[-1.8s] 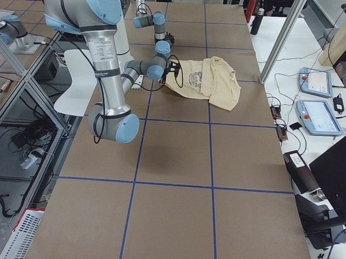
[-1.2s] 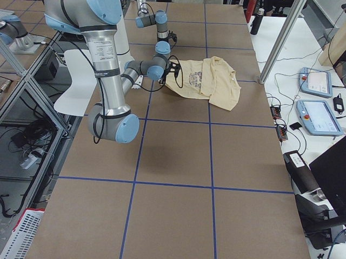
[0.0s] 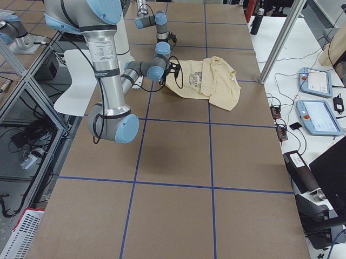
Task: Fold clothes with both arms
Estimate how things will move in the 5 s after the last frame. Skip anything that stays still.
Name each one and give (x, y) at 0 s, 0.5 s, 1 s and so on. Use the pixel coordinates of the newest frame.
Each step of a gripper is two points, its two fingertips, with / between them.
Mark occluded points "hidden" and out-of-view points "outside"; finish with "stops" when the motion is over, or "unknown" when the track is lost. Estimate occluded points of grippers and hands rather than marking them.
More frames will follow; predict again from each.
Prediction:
pale yellow shirt: (204, 81) (204, 81) (204, 81) (203, 81) (198, 80) (191, 80) (192, 81) (198, 82) (200, 82) stops
robot's left gripper: (164, 59)/(166, 62) (164, 60)/(165, 62) (164, 60)/(164, 60) (163, 56)/(163, 56) (157, 55)/(157, 55) (148, 52)/(148, 52) (159, 47)/(159, 47) (184, 40)/(185, 40) (199, 46)/(199, 46) (209, 53)/(209, 53) (213, 58)/(214, 58)
robot's right gripper: (164, 84)/(164, 84) (164, 84)/(164, 84) (164, 84)/(164, 85) (163, 85)/(162, 85) (150, 85)/(150, 85) (144, 83)/(144, 83) (162, 81)/(162, 81) (185, 77)/(185, 77) (203, 82)/(203, 82) (210, 86)/(210, 87) (213, 92)/(213, 92)

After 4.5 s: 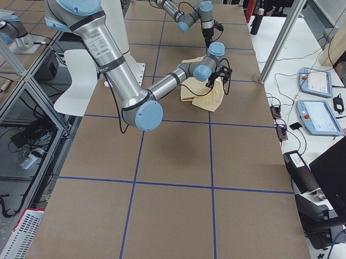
robot's right gripper: (210, 87)/(210, 87) (213, 92)/(213, 93) (214, 95)/(214, 96) (214, 92)/(214, 93) (216, 89)/(214, 94) (213, 82)/(208, 93) (195, 90)/(191, 100) (187, 94)/(183, 105) (185, 95)/(182, 103) (184, 95)/(182, 101) (182, 98)/(182, 99)

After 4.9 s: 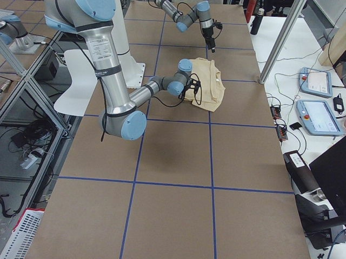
pale yellow shirt: (203, 84) (199, 88) (195, 92) (186, 95) (174, 97) (167, 98) (164, 97) stops
robot's left gripper: (210, 50)/(213, 53) (210, 50)/(213, 53) (210, 50)/(213, 52) (210, 49)/(213, 52) (210, 49)/(213, 52) (208, 47)/(211, 50) (208, 47)/(211, 50) (207, 47)/(210, 49) (196, 52)/(197, 55) (181, 59)/(183, 61) (174, 63)/(176, 66)
robot's right gripper: (183, 98)/(182, 99) (181, 97)/(181, 98) (175, 98)/(175, 99) (165, 104)/(165, 105) (148, 102)/(147, 102) (133, 92)/(133, 92) (130, 92)/(129, 92) (143, 86)/(137, 94) (163, 83)/(156, 93) (177, 84)/(172, 96) (186, 83)/(182, 96)

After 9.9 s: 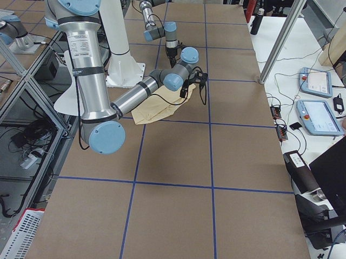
pale yellow shirt: (162, 97) (162, 97) (162, 97) (162, 97) (162, 97) (162, 97) (166, 95) (173, 92) (182, 87) (186, 85) (189, 83)
robot's left gripper: (173, 71)/(175, 73) (173, 71)/(175, 74) (173, 71)/(174, 74) (172, 72)/(173, 75) (172, 74)/(172, 74) (172, 73)/(172, 73) (179, 69)/(180, 69) (191, 68)/(191, 68) (203, 69)/(203, 69) (215, 69)/(215, 69) (219, 67)/(219, 67)

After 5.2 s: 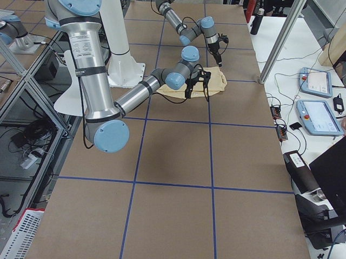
robot's left gripper: (219, 65)/(220, 67) (215, 52)/(218, 56) (206, 41)/(208, 44) (203, 40)/(205, 43) (204, 40)/(205, 44) (203, 41)/(205, 45) (203, 42)/(204, 45) (202, 43)/(204, 46) (201, 44)/(203, 47) stops
robot's right gripper: (194, 86)/(189, 98) (191, 80)/(189, 92) (181, 78)/(181, 88) (177, 79)/(178, 86) (173, 82)/(176, 89) (171, 86)/(174, 92) (170, 89)/(173, 95) (170, 90)/(173, 97) (172, 91)/(174, 98) (173, 94)/(175, 100) (174, 97)/(177, 103)

